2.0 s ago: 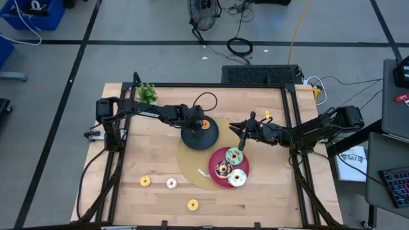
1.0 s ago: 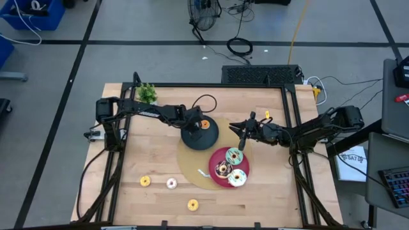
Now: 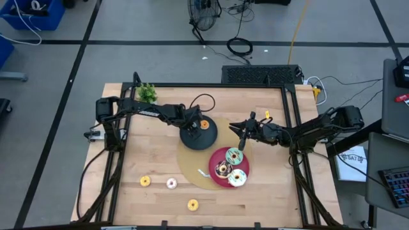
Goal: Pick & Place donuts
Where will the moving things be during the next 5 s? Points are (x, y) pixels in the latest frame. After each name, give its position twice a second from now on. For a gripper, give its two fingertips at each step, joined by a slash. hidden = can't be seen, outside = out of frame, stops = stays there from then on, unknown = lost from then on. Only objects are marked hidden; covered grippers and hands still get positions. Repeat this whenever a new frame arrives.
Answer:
robot's left gripper: (190, 122)/(196, 130) (194, 123)/(199, 133) (183, 154)/(183, 167) (157, 174)/(163, 183) (140, 179)/(149, 184) (141, 179)/(151, 183) (133, 178)/(144, 180) (142, 181)/(151, 183) (136, 177)/(146, 180) (135, 176)/(144, 179) (140, 171)/(149, 174)

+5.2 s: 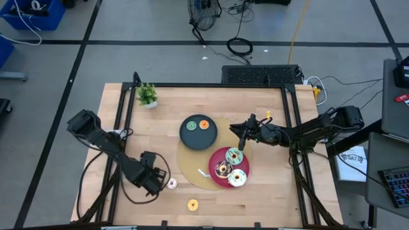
robot's left gripper: (144, 167)/(153, 170) (159, 153)/(167, 157) (183, 140)/(189, 145) (183, 131)/(190, 135) (181, 129)/(188, 134) (182, 132)/(189, 138) (183, 134)/(189, 139) (183, 136)/(189, 141) (182, 136)/(189, 140) (184, 134)/(191, 137) (191, 138)/(198, 141)

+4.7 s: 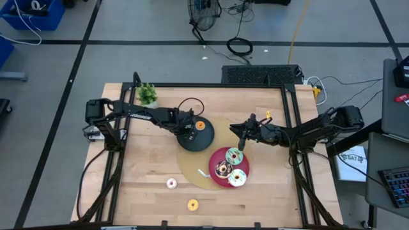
robot's left gripper: (183, 132)/(190, 135) (191, 138)/(198, 141) (193, 138)/(199, 143) (199, 164)/(199, 174) (198, 198)/(194, 210) (192, 197)/(191, 210) (168, 182)/(173, 191) (173, 178)/(177, 188) (167, 174)/(173, 182) (168, 175)/(172, 184) (170, 180)/(174, 189)

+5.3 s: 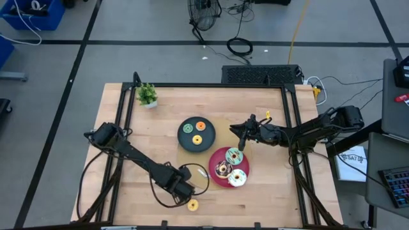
robot's left gripper: (174, 179)/(178, 188) (170, 177)/(176, 186) (169, 179)/(174, 187) (169, 179)/(174, 188) (170, 180)/(174, 188) (173, 182)/(176, 188) (173, 183)/(176, 187) (181, 174)/(182, 178) (192, 167)/(193, 172) (195, 153)/(197, 158) (180, 133)/(183, 138)
robot's right gripper: (229, 127)/(230, 126) (229, 127)/(230, 126) (229, 127)/(230, 126) (229, 127)/(230, 126) (229, 127)/(230, 126) (229, 127)/(230, 126) (229, 127)/(230, 126) (229, 127)/(230, 126) (229, 128)/(230, 126) (244, 132)/(245, 130) (252, 132)/(252, 130)

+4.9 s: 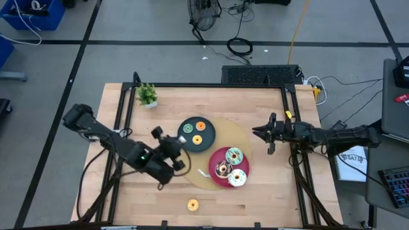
small white donut: (181, 140) (182, 133) (183, 125) (190, 119) (203, 125) (205, 133) (207, 135) (207, 135) hidden hidden hidden
robot's left gripper: (183, 136)/(186, 141) (175, 129)/(178, 133) (187, 123)/(188, 127) (190, 110)/(192, 114) (206, 124)/(207, 128) (207, 131)/(208, 135) (208, 134)/(209, 138) (207, 130)/(210, 139) (208, 124)/(212, 137) (213, 120)/(217, 133) (223, 128)/(224, 140)

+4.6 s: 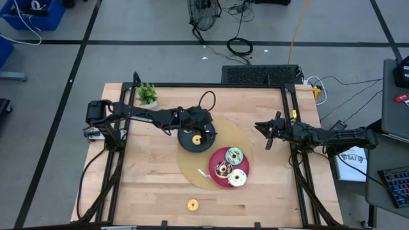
robot's left gripper: (213, 120)/(218, 133) (225, 132)/(225, 145) (231, 141)/(227, 158) (231, 134)/(230, 152) (228, 155)/(225, 170) (213, 201)/(202, 219) (204, 196)/(196, 214) (197, 199)/(190, 215) (197, 196)/(193, 213) (197, 198)/(193, 214) (196, 200)/(192, 214)

